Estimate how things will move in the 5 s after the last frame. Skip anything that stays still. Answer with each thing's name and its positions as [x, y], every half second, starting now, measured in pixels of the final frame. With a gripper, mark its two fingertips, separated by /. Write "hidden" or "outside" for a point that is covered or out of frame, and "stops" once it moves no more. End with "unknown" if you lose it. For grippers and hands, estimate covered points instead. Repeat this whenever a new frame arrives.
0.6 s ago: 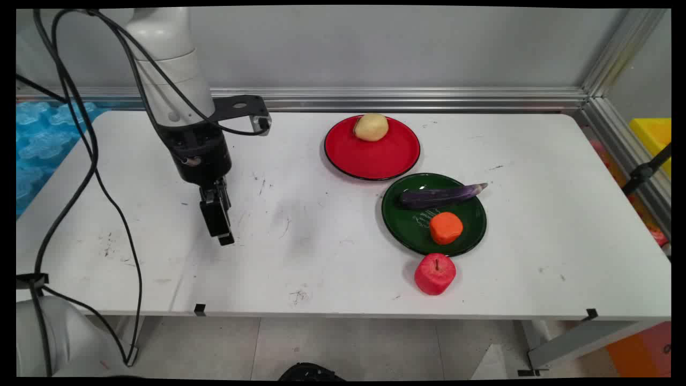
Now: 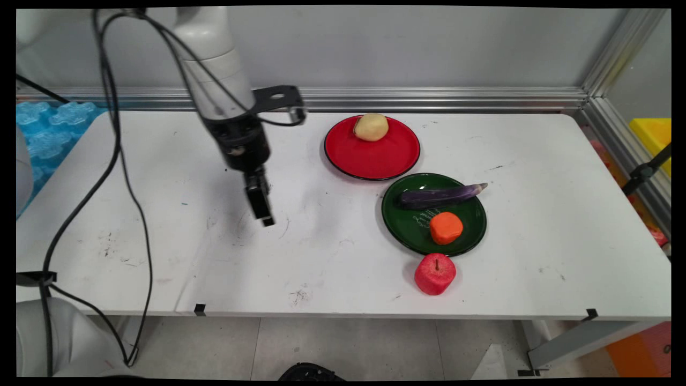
purple eggplant: [439, 196] [439, 196] [439, 196] [439, 196] [439, 196] [440, 196] [443, 193] [432, 170] [400, 151] [384, 142] [378, 142]
black robot gripper: [263, 216]/[269, 224] [320, 204]/[325, 210] [378, 192]/[382, 196] [403, 203]/[402, 200] [410, 210]/[409, 200] [412, 209]/[410, 197] [413, 205]/[411, 193] [400, 181]/[399, 171] [370, 160]/[371, 151] [354, 151]/[356, 142] [348, 151]/[351, 142]

